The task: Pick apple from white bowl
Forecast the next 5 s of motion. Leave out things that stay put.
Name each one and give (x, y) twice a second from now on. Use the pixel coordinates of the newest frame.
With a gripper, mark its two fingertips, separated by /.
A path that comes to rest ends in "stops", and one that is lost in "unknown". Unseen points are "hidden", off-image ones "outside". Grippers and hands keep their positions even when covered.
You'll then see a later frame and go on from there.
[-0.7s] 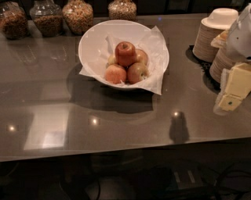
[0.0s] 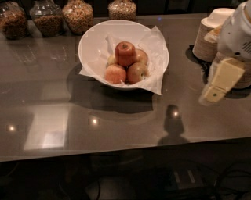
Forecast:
red apple: (125, 54) (125, 54) (125, 54) (125, 54) (125, 54) (125, 54) (125, 54) (126, 54) (126, 53) (129, 48) (131, 41)
robot gripper: (204, 103)/(206, 38) (174, 84)/(186, 28) (152, 72)/(169, 21) (135, 65)/(152, 20) (125, 67)/(141, 25) (122, 69)/(135, 29) (120, 68)/(132, 34) (120, 67)/(130, 39) (120, 64)/(126, 45) (123, 59)/(129, 39) (125, 54)/(132, 31)

